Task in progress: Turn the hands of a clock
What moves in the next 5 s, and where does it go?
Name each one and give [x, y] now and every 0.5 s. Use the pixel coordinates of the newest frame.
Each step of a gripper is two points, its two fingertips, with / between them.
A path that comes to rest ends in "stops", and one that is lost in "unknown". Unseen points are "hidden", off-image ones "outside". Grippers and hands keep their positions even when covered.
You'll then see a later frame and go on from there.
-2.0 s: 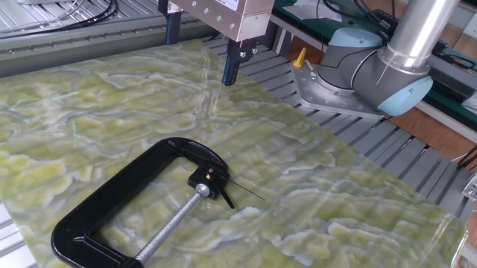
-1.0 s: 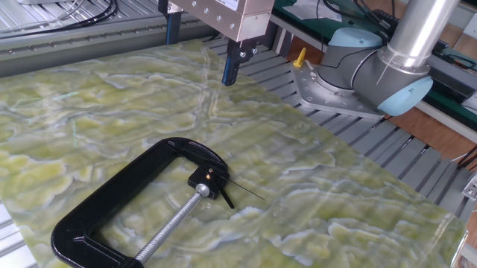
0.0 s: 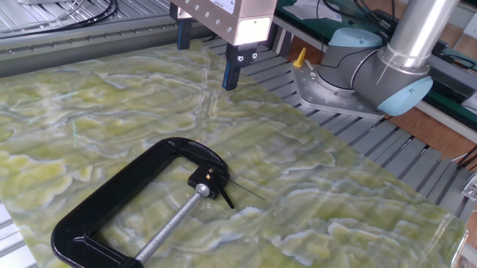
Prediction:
gripper: [204, 67]/[202, 65] [206, 68]/[203, 66] [205, 68]/[202, 66] [204, 69]/[201, 67] [204, 70]/[201, 68] [204, 71]/[201, 69] [204, 72]/[202, 70] [204, 73]/[202, 71] [204, 73]/[201, 71] [204, 72]/[201, 69] [215, 71]/[212, 68]

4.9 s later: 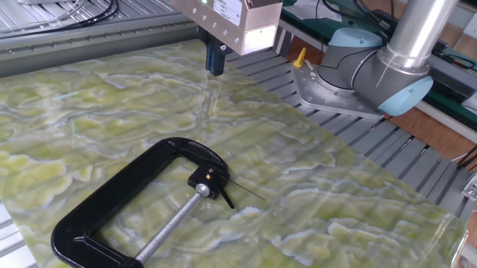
gripper: [214, 71]/[211, 68] [213, 74]/[210, 71] [195, 81]/[191, 79] [163, 111]/[160, 109] [137, 133]/[134, 131] [134, 150]/[131, 148] [146, 161]/[143, 158] [156, 161]/[154, 159] [165, 156]/[162, 154] stops

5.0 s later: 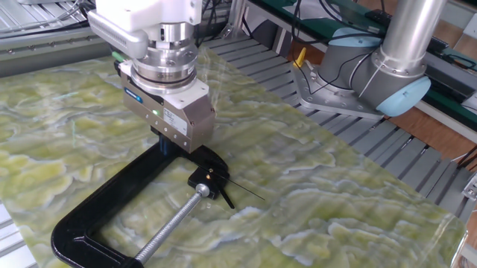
gripper: [166, 152]/[164, 150] [167, 156]/[164, 154] [168, 157]/[165, 155] [169, 155]/[167, 153] [173, 154]/[170, 152] [178, 152]/[175, 150] [184, 150]/[181, 148] [189, 149]/[186, 147] [187, 148]/[184, 146] [181, 148]/[179, 146] [171, 150]/[168, 148]

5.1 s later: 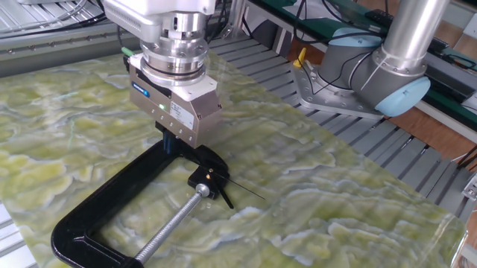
black clock minute hand: [195, 155] [195, 155] [195, 155] [196, 154] [199, 153] [203, 152] [207, 151] [210, 151] [216, 152] [219, 153] [222, 154]
gripper: [169, 152]/[166, 150] [171, 149]/[168, 146] [170, 146]/[167, 144] [172, 144]/[170, 142] [179, 143]/[177, 141] [188, 142]/[185, 140] [195, 141]/[192, 140] [201, 143]/[198, 141] [209, 145]/[206, 143] [216, 146]/[213, 145] [219, 147]/[216, 145]

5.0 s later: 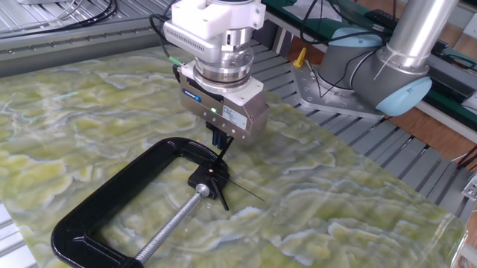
black clock minute hand: [222, 154] [224, 155] [225, 156] [227, 156] [227, 157] [227, 157] [228, 157] [228, 157] [229, 158] [231, 159] [233, 160]
gripper: [219, 147]/[216, 145] [222, 149]/[220, 147] [226, 150]/[223, 149] [228, 152]/[225, 150] [228, 152]/[226, 150] [229, 152]/[226, 150] [230, 152]/[227, 150] [229, 151]/[226, 149] [231, 152]/[228, 150] [233, 153]/[230, 151] [236, 154]/[233, 152]

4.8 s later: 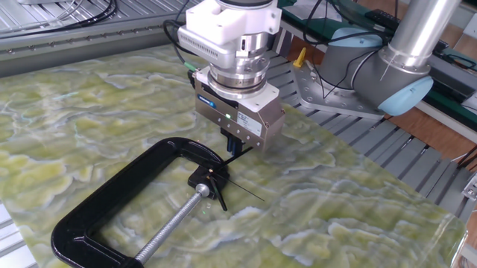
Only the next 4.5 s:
gripper: [234, 153]/[232, 151] [237, 154]/[234, 152] [235, 152]/[232, 150] [228, 146]/[225, 144] [202, 147]/[199, 144] [187, 155]/[184, 153] [170, 165]/[167, 162] [170, 169]/[166, 166] [172, 169]/[169, 166] [175, 169]/[171, 166]

